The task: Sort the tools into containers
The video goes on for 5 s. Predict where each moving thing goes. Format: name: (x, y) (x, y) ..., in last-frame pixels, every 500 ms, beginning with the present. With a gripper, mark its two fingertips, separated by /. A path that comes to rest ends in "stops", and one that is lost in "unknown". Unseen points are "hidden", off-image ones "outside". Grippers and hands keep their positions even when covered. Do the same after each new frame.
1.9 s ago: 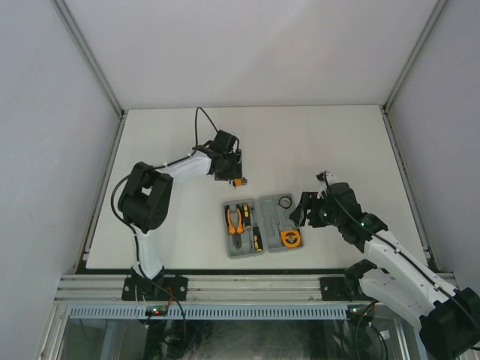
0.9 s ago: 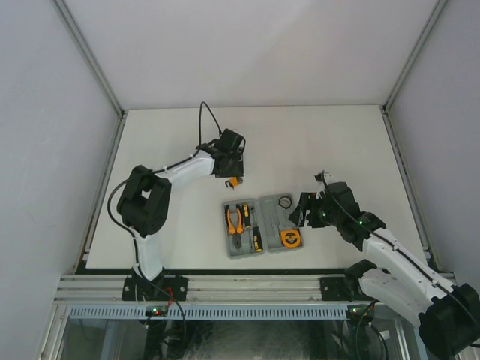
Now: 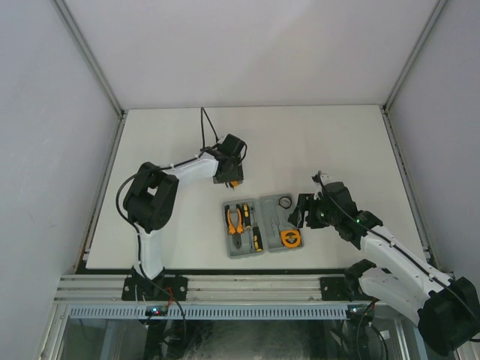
orange hex key set: (234, 182) (234, 182) (234, 182) (241, 181) (245, 181) (245, 181) (245, 181) (245, 181) hidden hidden (245, 181)
robot's left gripper: (225, 181)/(238, 180) (226, 183)/(237, 181) (228, 182)/(236, 181) (237, 179)/(246, 179) (238, 163)/(253, 164) (204, 165)/(221, 164) (168, 184)/(184, 180) stops
robot's right gripper: (289, 219)/(304, 218) (289, 219)/(304, 219) (288, 220)/(304, 219) (289, 219)/(304, 218) (291, 215)/(308, 214) (274, 187)/(291, 182) (250, 180)/(262, 164) (248, 183)/(253, 167) (245, 188)/(248, 174) stops

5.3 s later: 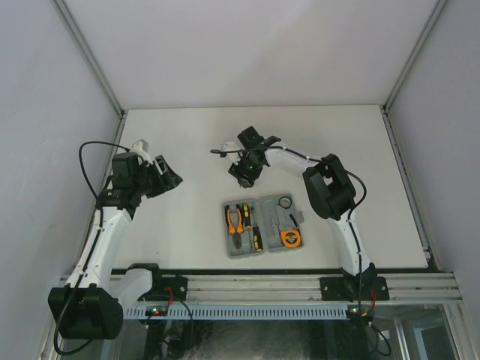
robot's right gripper: (246, 185)/(251, 175) (245, 184)/(249, 174) (244, 183)/(247, 176) (248, 183)/(251, 176) (259, 183)/(262, 176) (265, 200)/(268, 193) (268, 205)/(270, 198) (268, 211)/(271, 203) (267, 213)/(273, 198) (275, 206)/(282, 201) (274, 210)/(281, 207)

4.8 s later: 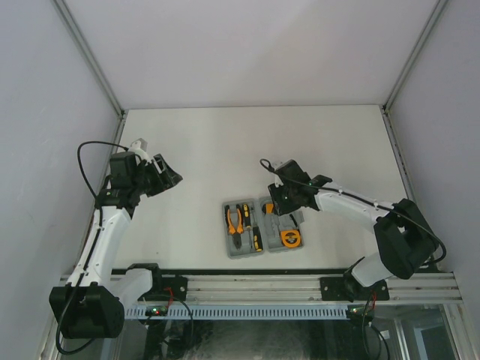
robot's left gripper: (167, 183)/(180, 177) (167, 183)/(180, 177) (167, 183)/(180, 177) (167, 183)/(180, 177) (167, 183)/(180, 177) (167, 183)/(180, 177) (167, 183)/(180, 177) (186, 193)/(199, 189) (219, 213)/(228, 211) (222, 219)/(227, 217) (225, 218)/(228, 217)
robot's right gripper: (275, 212)/(281, 209) (272, 205)/(281, 203) (272, 203)/(281, 202) (272, 203)/(281, 202) (270, 203)/(279, 202) stops

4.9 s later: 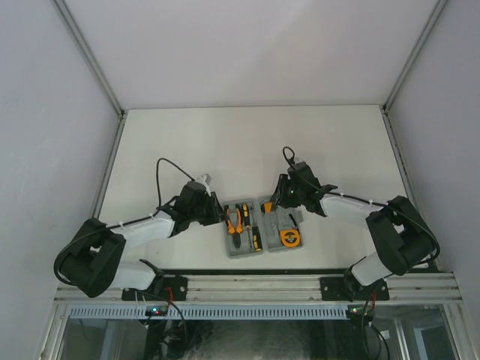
robot's right gripper: (270, 200)/(277, 201) (263, 197)/(269, 198) (262, 201)/(270, 202) (261, 212)/(269, 215) (266, 207)/(273, 213) (272, 207)/(278, 215) (272, 203)/(277, 210) (272, 204)/(276, 209) (273, 204)/(275, 206) (278, 203)/(278, 203) (282, 190)/(282, 190)

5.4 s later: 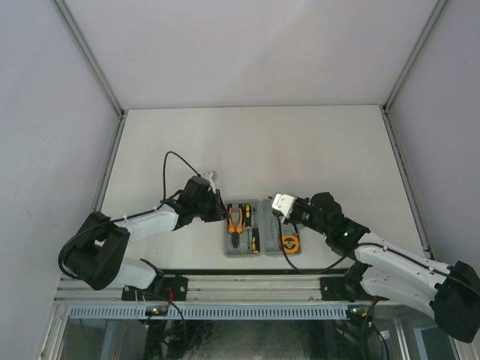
robot's right gripper: (276, 200)/(276, 200) (276, 210)/(276, 210) (276, 209)/(272, 204) (283, 204)/(281, 190) (276, 196)/(287, 189) (276, 206)/(283, 207) (269, 204)/(275, 205) (267, 204)/(274, 205) (262, 206)/(268, 206) (259, 209)/(264, 208) (272, 198)/(280, 197)

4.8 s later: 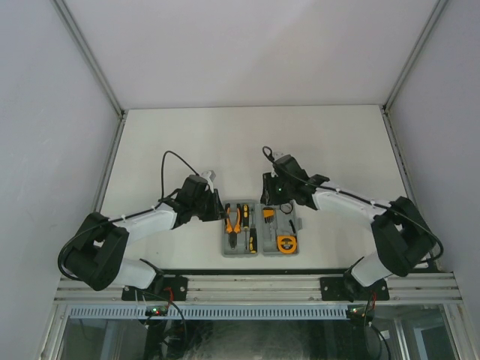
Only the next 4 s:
robot's right gripper: (262, 201)/(268, 200) (291, 211)/(303, 212) (293, 220)/(301, 221) (294, 219)/(298, 219) (295, 220)/(296, 220) (291, 218)/(291, 219) stops

